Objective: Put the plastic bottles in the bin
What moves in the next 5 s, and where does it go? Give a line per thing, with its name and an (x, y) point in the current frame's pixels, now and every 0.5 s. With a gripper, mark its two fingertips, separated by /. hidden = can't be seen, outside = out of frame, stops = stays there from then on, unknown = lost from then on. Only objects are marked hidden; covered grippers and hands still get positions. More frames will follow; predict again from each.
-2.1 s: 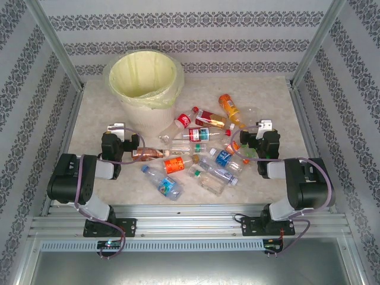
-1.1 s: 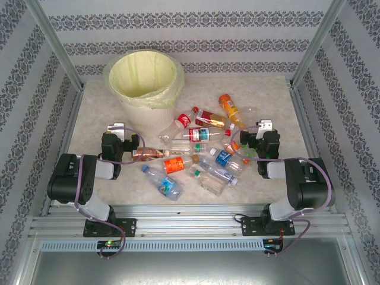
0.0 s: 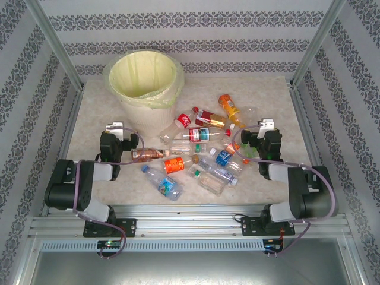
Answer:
green-label plastic bottle: (251, 150) (251, 150) (251, 150) (251, 150) (251, 150) (249, 149) (248, 148) (249, 147) (250, 147) (249, 137) (228, 125)
robot's left gripper: (113, 131)/(133, 132) (115, 117)/(137, 117) (160, 119)/(179, 124) (192, 116)/(207, 126) (196, 128)/(209, 141) (195, 128)/(209, 140) (195, 128)/(209, 140) (195, 127)/(209, 140) (195, 127)/(209, 140) (195, 127)/(210, 136) (199, 128)/(214, 130)
robot's right gripper: (247, 128)/(267, 128) (257, 115)/(278, 122) (252, 136)/(271, 145) (249, 149)/(266, 158) (249, 154)/(265, 161) (246, 152)/(262, 159) (243, 156)/(256, 161) (244, 162)/(255, 165) (246, 164)/(253, 166) (245, 156)/(251, 158) (224, 143)/(229, 144)

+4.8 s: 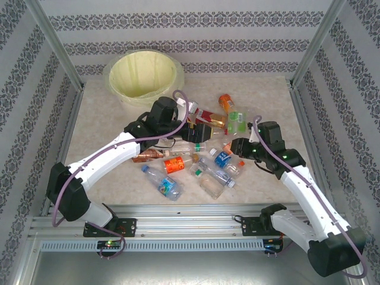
green-label plastic bottle: (237, 126) (209, 122) (204, 125) (204, 125) (201, 121) (183, 91) (151, 63) (145, 69) hidden hidden hidden
robot's left gripper: (196, 127)/(212, 132) (201, 128)/(215, 128) (200, 128)/(211, 127) (201, 127)/(209, 127) (200, 122)/(207, 124) (179, 92)/(190, 94) (144, 66)/(157, 67) (133, 62)/(145, 63) (141, 78)/(152, 80) (144, 89)/(155, 90) (143, 93)/(157, 94)
robot's right gripper: (232, 145)/(238, 146) (209, 145)/(214, 145) (205, 148)/(209, 148) (203, 149)/(210, 148) (207, 149)/(223, 146) (225, 142)/(241, 132) (230, 145)/(246, 133) (230, 145)/(246, 133) (227, 146)/(242, 134) stops

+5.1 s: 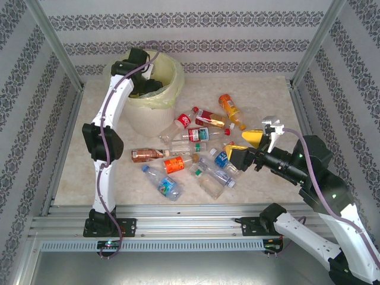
clear square bottle with green neck band: (208, 183) (208, 183) (208, 183) (208, 183) (208, 183) (208, 183) (208, 183) (208, 183) (207, 182) (206, 181) (204, 173)
robot's left gripper: (142, 92)/(158, 93) (140, 87)/(158, 87) (131, 72)/(152, 72) (139, 85)/(160, 86) (163, 124)/(180, 133) (169, 138)/(183, 146) (165, 134)/(179, 145) (165, 136)/(178, 148) (165, 137)/(178, 149) (165, 137)/(178, 149) (163, 138)/(178, 143)
robot's right gripper: (226, 146)/(241, 135) (226, 147)/(241, 136) (225, 147)/(240, 137) (226, 146)/(244, 140) (228, 155)/(245, 152) (219, 176)/(235, 172) (210, 184)/(224, 178) (207, 187)/(220, 180) (207, 193)/(220, 185) (207, 194)/(218, 186) (205, 184)/(216, 178)

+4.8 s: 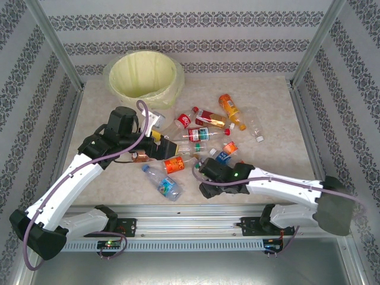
clear square bottle with green neck band: (206, 180) (201, 162) (193, 150) (192, 151) (192, 151) (194, 143) (180, 119) (166, 96) (153, 72) (153, 81) (154, 89)
robot's left gripper: (164, 138)/(178, 148) (166, 141)/(182, 139) (176, 132)/(187, 129) (178, 131)/(186, 128) (181, 131)/(186, 129) (182, 120)/(188, 119) (182, 83)/(189, 82) (153, 50)/(162, 49) (141, 49)/(149, 48) (147, 61)/(155, 62) (153, 78)/(160, 79)
robot's right gripper: (205, 189)/(215, 182) (201, 172)/(212, 167) (191, 159)/(201, 153) (190, 162)/(200, 156) (190, 162)/(200, 156) (190, 162)/(206, 152) (204, 150)/(222, 138) (214, 145)/(233, 133) (218, 143)/(237, 130) stops

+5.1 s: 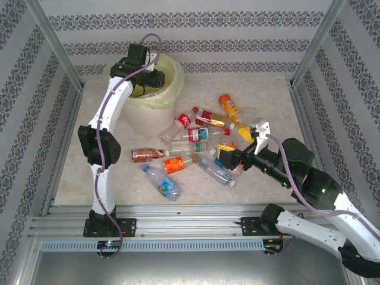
clear purple-tinted bottle with white cap: (215, 171) (215, 171) (215, 171) (215, 171) (215, 171) (215, 171) (215, 171) (213, 173) (212, 174) (213, 172) (211, 155)
robot's left gripper: (154, 80)/(161, 81) (150, 81)/(165, 81) (143, 77)/(164, 79) (138, 64)/(160, 66) (154, 107)/(174, 112) (165, 140)/(182, 145) (173, 142)/(188, 147) (175, 143)/(189, 149) (176, 142)/(191, 147) (176, 141)/(191, 146) (180, 134)/(194, 136)
robot's right gripper: (218, 145)/(237, 132) (220, 147)/(239, 134) (220, 149)/(240, 137) (218, 157)/(237, 148) (216, 171)/(232, 164) (216, 179)/(230, 174) (214, 180)/(228, 175) (215, 181)/(229, 174) (212, 184)/(225, 178) (211, 183)/(221, 178) (209, 168)/(219, 164)

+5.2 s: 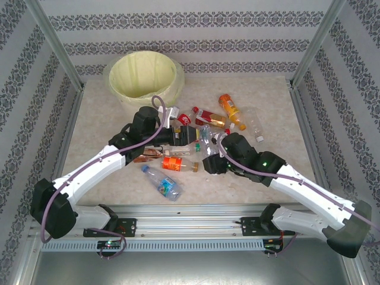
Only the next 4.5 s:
clear purple-tinted bottle with white cap: (210, 148) (208, 143) (206, 138) (204, 133) (202, 108) (181, 80) (153, 66) (142, 74) (138, 87) hidden
robot's left gripper: (185, 134)/(199, 134) (194, 135)/(205, 134) (197, 135)/(204, 134) (200, 125)/(206, 125) (198, 97)/(207, 98) (173, 65)/(185, 66) (140, 50)/(153, 50) (134, 61)/(146, 62) (130, 79)/(142, 79) (127, 89)/(142, 88)
robot's right gripper: (205, 162)/(215, 158) (199, 159)/(208, 155) (198, 159)/(207, 155) (196, 159)/(213, 151) (217, 145)/(235, 134) (221, 131)/(239, 117) (219, 130)/(237, 116) (219, 131)/(237, 117) (218, 134)/(237, 121) (220, 136)/(238, 123)

